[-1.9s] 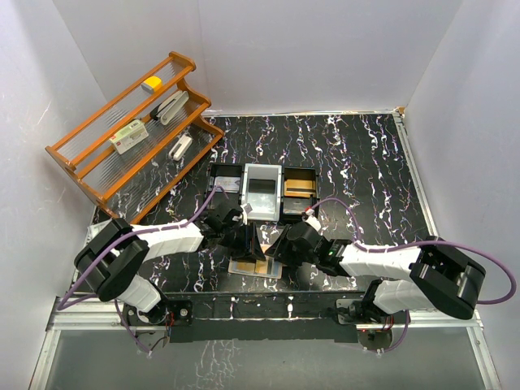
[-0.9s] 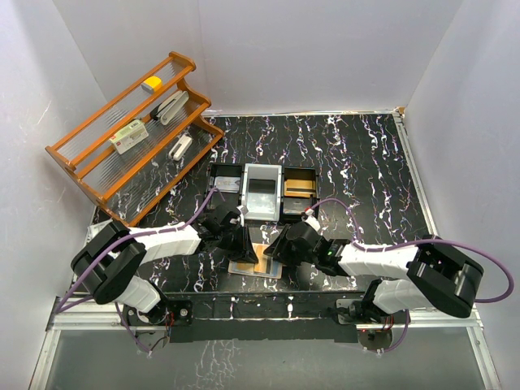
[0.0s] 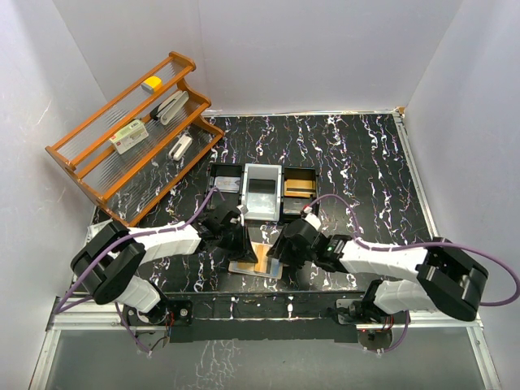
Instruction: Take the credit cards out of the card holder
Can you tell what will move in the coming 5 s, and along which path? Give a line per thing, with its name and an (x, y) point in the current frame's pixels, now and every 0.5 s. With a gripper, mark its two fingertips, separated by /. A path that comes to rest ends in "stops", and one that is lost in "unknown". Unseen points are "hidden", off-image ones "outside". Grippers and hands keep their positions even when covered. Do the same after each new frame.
gold card with black stripe: (263, 258) (264, 258) (265, 258) (265, 258) (265, 258) (266, 258) (265, 256) (265, 255) (263, 254) (258, 246) (254, 237)
robot's left gripper: (257, 260)/(257, 260) (258, 260)/(258, 260) (258, 260)/(258, 260) (258, 260)/(258, 260) (260, 261)/(262, 261) (261, 260)/(261, 260) (259, 257)/(259, 257) (261, 257)/(261, 257) (264, 259)/(264, 259) (256, 250)/(256, 250) (248, 240)/(248, 240)
robot's right gripper: (269, 254)/(278, 258) (269, 241)/(287, 251) (275, 252)/(286, 261) (264, 247)/(272, 251) (263, 252)/(274, 256) (265, 252)/(275, 256) (268, 251)/(280, 255) (265, 253)/(273, 256) (268, 253)/(275, 256) (270, 252)/(279, 256) (264, 236)/(280, 242)

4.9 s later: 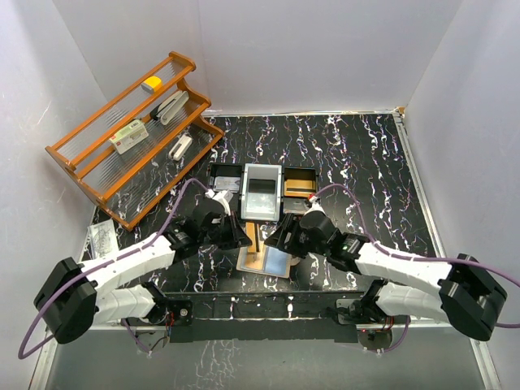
gold card with black stripe: (253, 238) (257, 234) (260, 229) (263, 226) (264, 225) (265, 224) (265, 224) (266, 224) (272, 222) (287, 201) (294, 193)
robot's left gripper: (251, 241)/(251, 241) (246, 235)/(246, 235) (256, 231)/(256, 231) (259, 230)/(259, 230) (260, 232)/(260, 232) (259, 232)/(259, 232) (260, 230)/(260, 230) (260, 231)/(260, 231) (250, 226)/(260, 222) (226, 223)/(245, 217) (217, 223)/(237, 216)
robot's right gripper: (266, 242)/(278, 246) (274, 225)/(284, 230) (268, 228)/(275, 231) (266, 230)/(271, 232) (266, 226)/(267, 227) (268, 231)/(268, 231) (269, 228)/(269, 229) (268, 227)/(268, 227) (273, 223)/(273, 223) (290, 203)/(290, 203) (297, 189)/(297, 189)

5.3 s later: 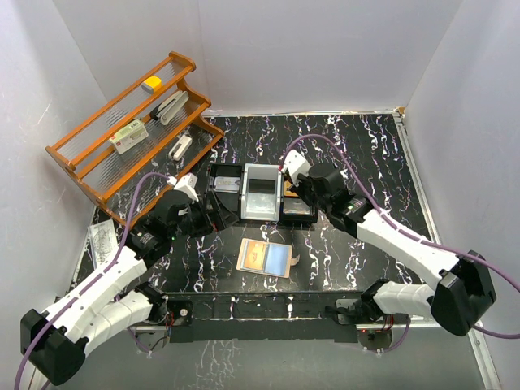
robot's left gripper: (215, 223)/(236, 217) (215, 226)/(236, 220) (214, 228)/(236, 223) (214, 228)/(236, 224) (214, 229)/(236, 224) (214, 229)/(236, 225) (215, 230)/(237, 226) (217, 230)/(238, 226) (219, 230)/(240, 224) stops
robot's right gripper: (300, 183)/(300, 183) (303, 186)/(303, 186) (301, 184)/(301, 184) (298, 181)/(298, 181) (298, 184)/(299, 181) (299, 186)/(301, 181) (297, 189)/(300, 176) (292, 179)/(299, 165) (290, 159)/(316, 148) (283, 201)/(297, 204) (274, 225)/(283, 230)

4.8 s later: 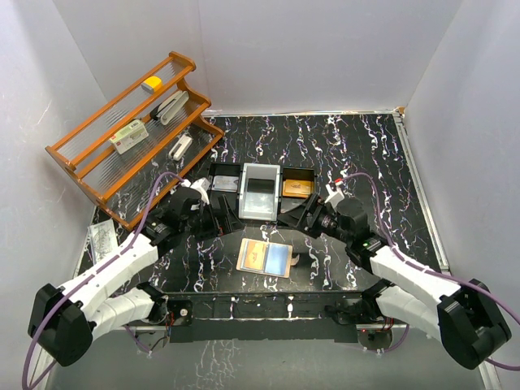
robot's left gripper: (221, 232)/(242, 226) (222, 234)/(243, 227) (223, 239)/(241, 233) (238, 246)/(248, 243) (241, 249)/(251, 245) (245, 257)/(250, 255) (246, 260)/(247, 260) (246, 260)/(246, 260) (247, 249)/(254, 248) (252, 258)/(257, 258) (251, 258)/(255, 257)
robot's right gripper: (279, 216)/(289, 222) (258, 248)/(266, 251) (259, 250)/(265, 253) (263, 250)/(268, 254) (262, 251)/(267, 254) (262, 251)/(266, 253) (264, 253)/(264, 253) (266, 254)/(266, 254) stops

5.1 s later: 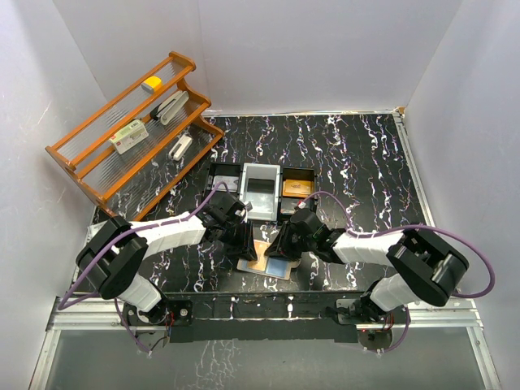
robot's left gripper: (251, 258)/(255, 257) (251, 258)/(255, 258) (249, 258)/(253, 258) (257, 246)/(261, 247) (258, 255)/(260, 255) (257, 255)/(260, 255) stops
robot's right gripper: (266, 253)/(269, 254) (266, 254)/(266, 254) (272, 253)/(272, 253) (275, 255)/(275, 255) (276, 255)/(276, 255) (273, 253)/(277, 255) (275, 257)/(277, 258) (272, 256)/(274, 257) (273, 258)/(273, 258) (278, 258)/(278, 258) (278, 257)/(278, 257)

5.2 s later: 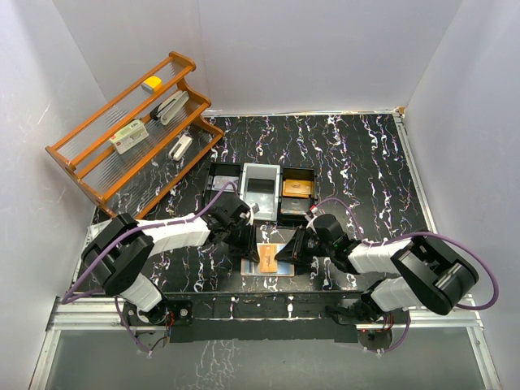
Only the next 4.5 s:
gold card with lettering: (268, 258) (267, 258) (266, 258) (269, 258) (274, 255) (276, 244) (279, 234) (285, 207) (292, 188) hidden
robot's left gripper: (257, 260)/(258, 260) (258, 261)/(258, 261) (258, 261)/(258, 261) (258, 261)/(258, 261) (258, 261)/(258, 261) (251, 258)/(257, 258) (230, 240)/(253, 240) (212, 238)/(238, 234) (208, 238)/(235, 233) (200, 240)/(227, 233)
robot's right gripper: (276, 256)/(276, 257) (271, 255)/(273, 257) (270, 256)/(270, 256) (272, 254)/(272, 254) (275, 252)/(275, 252) (278, 246)/(278, 246) (281, 233)/(281, 233) (290, 201)/(290, 201) (299, 185)/(299, 185) (296, 183)/(296, 183)

